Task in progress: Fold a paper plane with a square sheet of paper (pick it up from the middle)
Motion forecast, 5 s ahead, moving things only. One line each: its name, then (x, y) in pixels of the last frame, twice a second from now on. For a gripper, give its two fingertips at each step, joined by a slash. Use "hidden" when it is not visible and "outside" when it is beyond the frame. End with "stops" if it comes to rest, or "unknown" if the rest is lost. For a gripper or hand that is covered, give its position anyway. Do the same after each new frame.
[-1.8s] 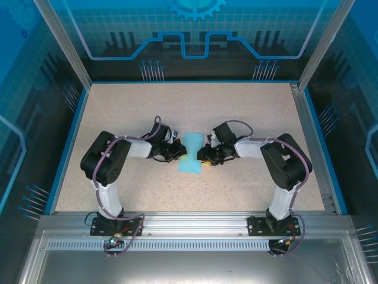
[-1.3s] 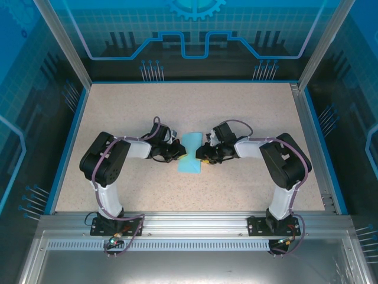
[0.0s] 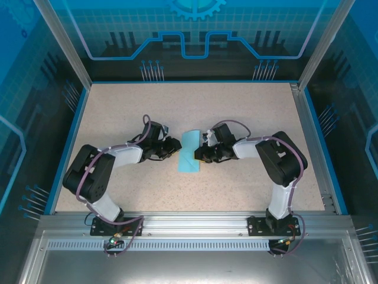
light blue folded paper: (189, 151) (215, 140) (231, 136) (211, 151) (202, 154) (200, 154) stops
robot's left gripper: (178, 149)/(181, 147) (169, 144)/(173, 142) (158, 146)/(165, 141) (142, 150)/(151, 143) (143, 154)/(153, 147) (160, 152)/(169, 146) (178, 150)/(185, 146) (189, 146)/(193, 143) stops
robot's right gripper: (193, 158)/(195, 159) (208, 142)/(209, 142) (232, 144)/(233, 144) (206, 160)/(208, 159) (192, 160)/(201, 158) (200, 165)/(203, 166) (196, 166)/(198, 166) (207, 160)/(212, 162) (210, 168)/(216, 170) (208, 168)/(214, 170) (208, 167)/(213, 170)

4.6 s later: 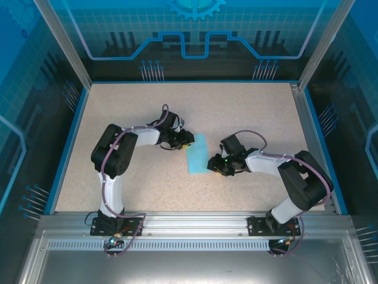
robot's right gripper: (208, 168)/(214, 171) (207, 167)/(212, 169) (206, 167)/(211, 170) (199, 161)/(205, 164) (202, 160)/(210, 163) (203, 166)/(211, 169) (203, 167)/(211, 170) (200, 165)/(207, 168) (198, 160)/(205, 163) (190, 171)/(197, 175) (188, 170)/(195, 174)

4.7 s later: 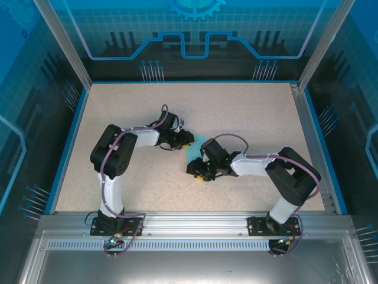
robot's left gripper: (189, 145)/(193, 142) (189, 145)/(193, 142) (189, 145)/(193, 142) (189, 145)/(193, 142) (189, 145)/(193, 142) (189, 145)/(193, 142) (189, 145)/(193, 142) (189, 145)/(193, 142) (189, 145)/(194, 142) (187, 145)/(193, 142) (187, 155)/(193, 151)
robot's right gripper: (188, 173)/(195, 176) (189, 168)/(197, 173) (195, 163)/(204, 168) (199, 156)/(210, 162) (201, 153)/(211, 157) (203, 150)/(212, 155) (203, 150)/(211, 155) (204, 153)/(212, 157) (202, 154)/(205, 156) (202, 155)/(204, 156) (202, 158)/(203, 159)

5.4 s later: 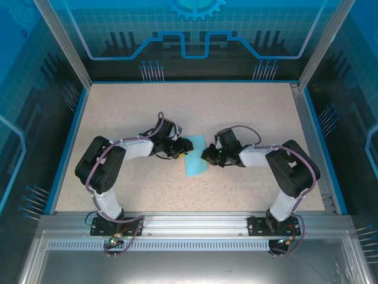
robot's left gripper: (187, 153)/(193, 150) (188, 153)/(193, 150) (189, 155)/(194, 152) (191, 151)/(196, 150) (190, 151)/(197, 150) (192, 157)/(201, 159) (195, 168)/(204, 177) (196, 167)/(202, 174) (199, 168)/(199, 168) (198, 162)/(198, 162) (198, 164)/(198, 164)
robot's right gripper: (202, 157)/(203, 158) (203, 158)/(204, 159) (203, 158)/(204, 159) (200, 154)/(203, 156) (201, 155)/(202, 156) (200, 155)/(202, 156) (200, 155)/(202, 156) (200, 155)/(202, 156) (202, 154)/(203, 156) (210, 150)/(214, 153) (210, 143)/(212, 144)

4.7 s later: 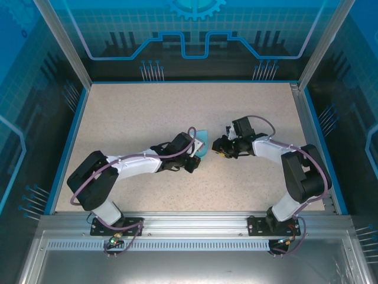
robot's left gripper: (198, 162)/(198, 162) (198, 165)/(198, 165) (201, 165)/(201, 165) (198, 164)/(198, 164) (193, 162)/(194, 162) (191, 161)/(191, 162) stops
robot's right gripper: (213, 149)/(217, 152) (204, 140)/(206, 140) (199, 144)/(201, 145) stops

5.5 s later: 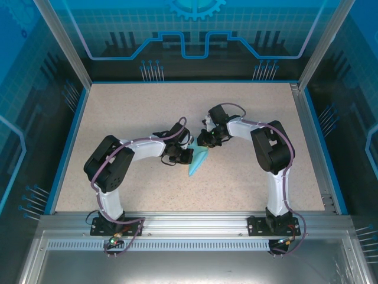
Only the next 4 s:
robot's right gripper: (199, 146)/(201, 146) (200, 145)/(204, 146) (206, 156)/(206, 156) (190, 170)/(190, 170) (189, 171)/(189, 171) (190, 172)/(190, 172) (194, 165)/(194, 165) stops

